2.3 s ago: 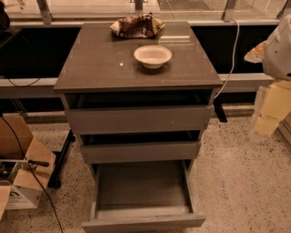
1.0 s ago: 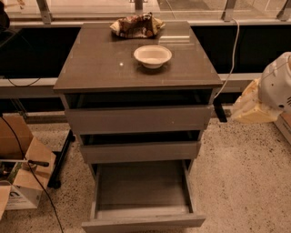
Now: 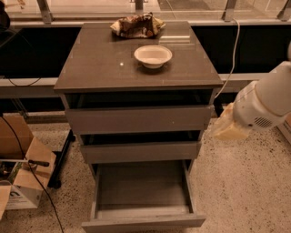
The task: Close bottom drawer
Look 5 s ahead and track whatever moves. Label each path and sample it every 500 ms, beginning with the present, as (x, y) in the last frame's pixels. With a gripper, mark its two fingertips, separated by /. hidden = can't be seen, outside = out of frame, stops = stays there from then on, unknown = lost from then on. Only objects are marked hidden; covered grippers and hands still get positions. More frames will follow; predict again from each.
robot gripper with yellow fingers: (214, 126)/(212, 134) (206, 144)/(204, 151) (197, 157)/(196, 163) (186, 166)/(186, 171) (175, 177)/(176, 181) (173, 180)/(174, 184) (168, 185)/(170, 189) (166, 195)/(167, 199) (165, 203)/(166, 206) (169, 210)/(171, 213) (174, 218)/(176, 221)

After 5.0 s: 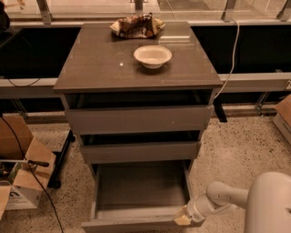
gray bottom drawer: (143, 197) (143, 195) (143, 190) (143, 184) (142, 177) (142, 170) (142, 167) (142, 165) (142, 162) (141, 158) (141, 157)
robot gripper with yellow fingers: (174, 218)/(176, 221) (176, 222)/(178, 226) (175, 221)/(177, 225) (172, 216)/(174, 220) (171, 215)/(173, 218) (166, 205)/(168, 208) (164, 200)/(166, 203) (164, 196)/(165, 199) (163, 188)/(165, 191) (163, 180)/(164, 183) (163, 176)/(162, 184)

